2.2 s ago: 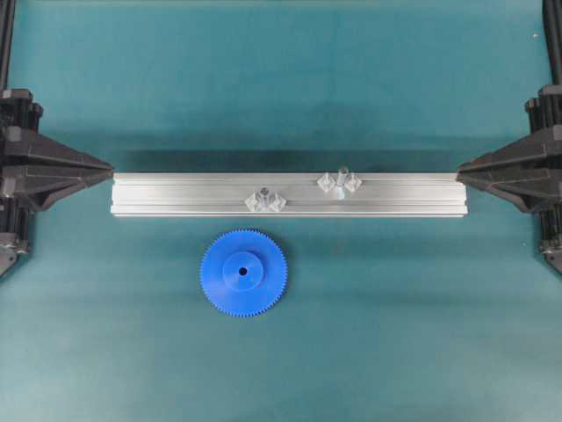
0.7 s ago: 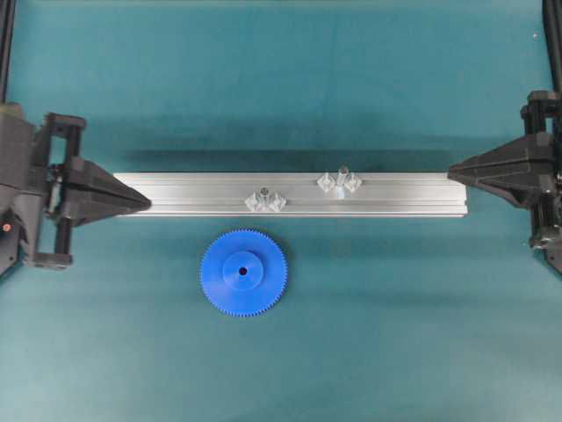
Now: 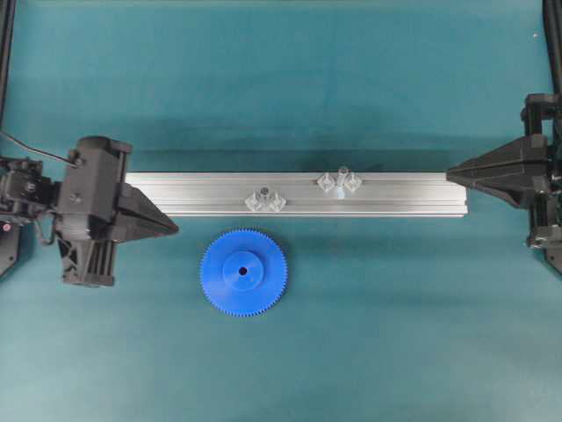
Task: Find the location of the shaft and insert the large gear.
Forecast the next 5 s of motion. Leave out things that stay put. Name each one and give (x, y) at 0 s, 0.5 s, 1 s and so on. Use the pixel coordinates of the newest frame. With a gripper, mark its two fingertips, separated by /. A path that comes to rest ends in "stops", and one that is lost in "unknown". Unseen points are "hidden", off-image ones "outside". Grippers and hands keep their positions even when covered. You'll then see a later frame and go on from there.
left gripper: (178, 227)/(178, 232) (203, 239)/(202, 245) (218, 247)/(217, 252) (230, 250)/(227, 264) (239, 250)/(233, 277) (243, 249)/(235, 284) (244, 248)/(236, 287) (244, 248)/(236, 287) (245, 248)/(238, 289) stops
right gripper: (446, 171)/(446, 179) (446, 178)/(446, 185) (450, 181)/(450, 188) (450, 181)/(450, 188) (450, 181)/(450, 188) (451, 182)/(451, 189) (452, 182)/(452, 189) stops

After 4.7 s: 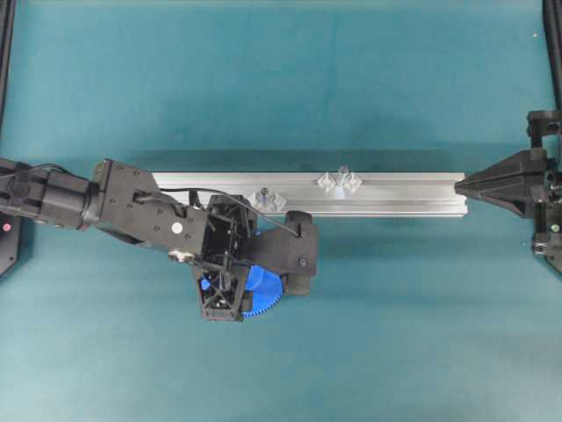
large blue gear: (243, 273) (243, 273) (243, 273) (243, 273) (243, 272) (241, 271) (238, 270) (234, 263) (240, 248) (257, 231) (270, 217)
left gripper: (245, 249)/(240, 291) (245, 250)/(241, 291) (245, 251)/(241, 291) (245, 253)/(241, 290) (245, 254)/(241, 289) (242, 253)/(239, 288) (240, 252)/(237, 287) (235, 244)/(233, 280) (240, 229)/(240, 267) (258, 211)/(256, 250) (272, 197)/(269, 236)

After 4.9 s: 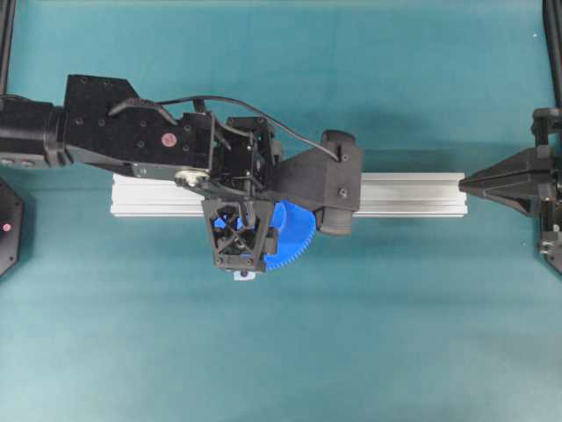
large blue gear: (266, 220) (287, 206) (309, 193) (333, 180) (345, 174) (345, 173) (345, 171) (344, 167) stops
left gripper: (268, 200)/(264, 239) (289, 186)/(285, 226) (312, 172)/(307, 212) (335, 160)/(330, 199) (348, 154)/(342, 192) (348, 153)/(342, 192) (348, 151)/(342, 190) (347, 148)/(342, 186) stops

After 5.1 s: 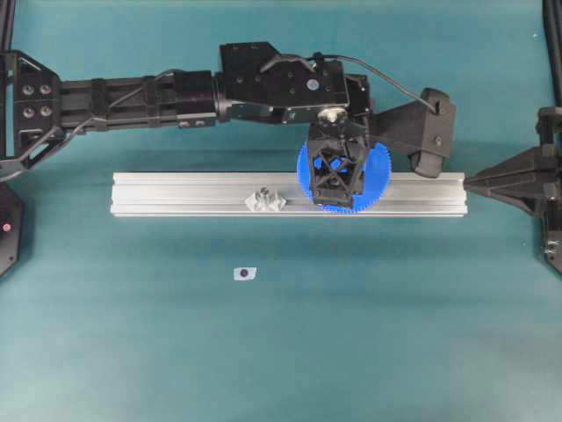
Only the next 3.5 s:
left gripper: (347, 147)/(342, 185) (347, 147)/(342, 185) (347, 147)/(342, 185) (346, 151)/(340, 188) (344, 155)/(339, 192) (344, 154)/(339, 196) stops

